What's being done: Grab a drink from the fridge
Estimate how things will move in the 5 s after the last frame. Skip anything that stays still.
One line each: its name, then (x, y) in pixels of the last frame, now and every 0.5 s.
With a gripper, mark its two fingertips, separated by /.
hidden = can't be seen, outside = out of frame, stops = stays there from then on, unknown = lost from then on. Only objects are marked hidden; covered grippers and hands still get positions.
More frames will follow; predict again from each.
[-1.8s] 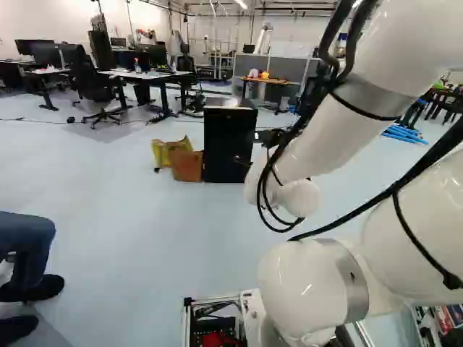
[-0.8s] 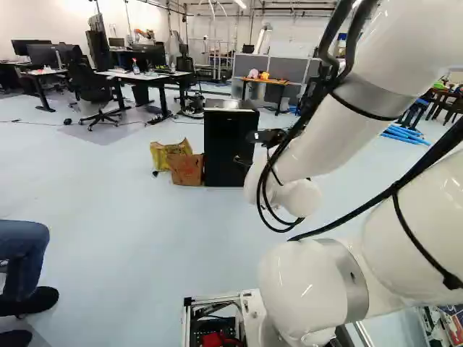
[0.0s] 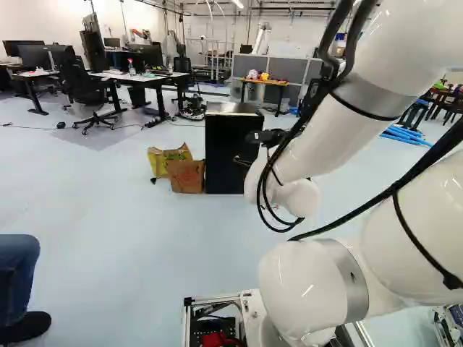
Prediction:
black mini fridge door: (232, 155) (237, 159) (241, 163) (246, 168) (246, 173) (247, 177) (250, 180) (253, 183) (255, 187) (257, 189) (258, 190)

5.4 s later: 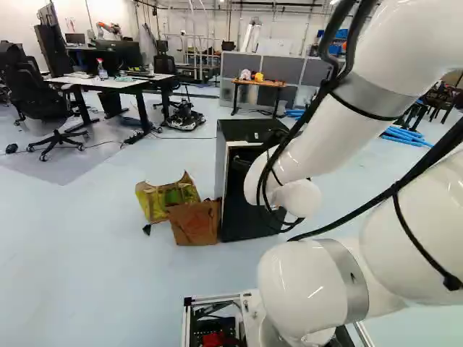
robot's right gripper: (237, 157)/(268, 157) (236, 157)/(268, 157) (232, 153)/(263, 155) (231, 153)/(262, 158) (226, 154)/(256, 160) (221, 152)/(252, 156) stops

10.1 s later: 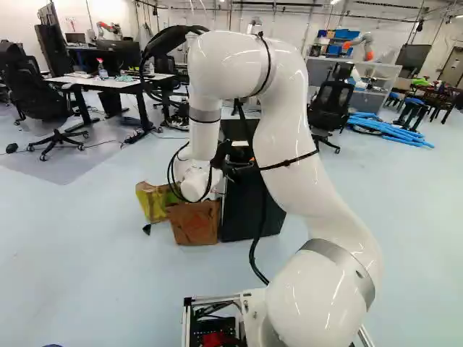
black mini fridge door: (259, 191) (260, 193) (261, 196) (261, 198) (262, 199) (262, 199) (263, 201) (266, 205) (271, 210) (278, 215) (284, 219)
robot's right gripper: (229, 148)/(253, 159) (232, 150)/(255, 162) (235, 152)/(258, 164) (238, 153)/(260, 166) (241, 155)/(263, 169) (245, 156)/(267, 170) (248, 157)/(272, 172) (252, 164)/(278, 178) (259, 170)/(288, 184) (272, 174)/(302, 190) (290, 180)/(320, 199)

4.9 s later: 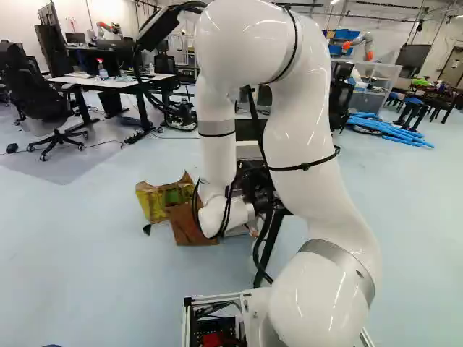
black mini fridge door: (283, 219) (289, 221) (295, 222) (301, 223) (306, 223) (308, 223) (308, 223) (309, 223) (311, 223) (317, 222) (323, 220)
robot's right gripper: (286, 178)/(316, 197) (306, 185)/(334, 209) (322, 191)/(343, 221) (334, 187)/(345, 218) (347, 184)/(349, 213) (346, 184)/(349, 214) (342, 181)/(351, 211) (339, 183)/(348, 213) (334, 184)/(344, 213) (332, 183)/(340, 212) (335, 181)/(340, 209)

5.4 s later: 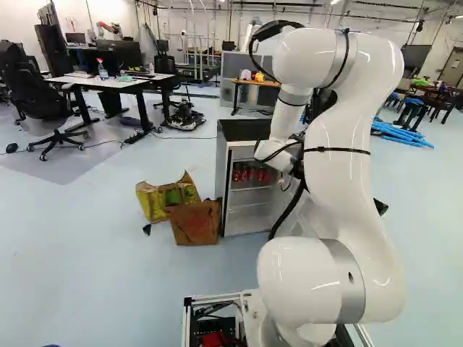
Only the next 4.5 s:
black mini fridge door: (328, 219) (333, 217) (336, 214) (338, 211) stops
robot's right gripper: (339, 179)/(342, 206) (344, 178)/(343, 204) (349, 176)/(346, 201) (355, 173)/(350, 197) (358, 169)/(353, 194) (354, 165)/(357, 191) (343, 157)/(356, 182) (330, 151)/(351, 173) (320, 147)/(346, 166) (310, 145)/(339, 160)

